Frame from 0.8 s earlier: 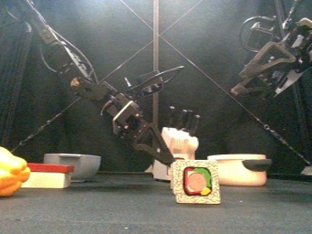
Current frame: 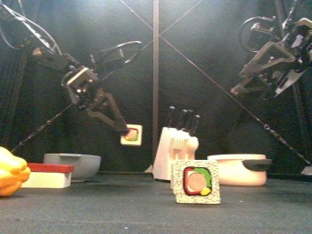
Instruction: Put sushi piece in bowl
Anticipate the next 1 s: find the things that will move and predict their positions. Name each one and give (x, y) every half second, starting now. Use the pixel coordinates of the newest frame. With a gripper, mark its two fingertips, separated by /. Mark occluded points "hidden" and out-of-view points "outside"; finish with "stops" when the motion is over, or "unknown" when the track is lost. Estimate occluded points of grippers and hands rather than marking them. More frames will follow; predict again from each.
square toy sushi piece: (131, 135) (89, 117) (78, 129)
left gripper: (128, 132)/(127, 133) (85, 113)/(87, 115) (75, 125)/(76, 127)
right gripper: (240, 74)/(232, 92) (240, 77)/(232, 94) (238, 82)/(231, 97)

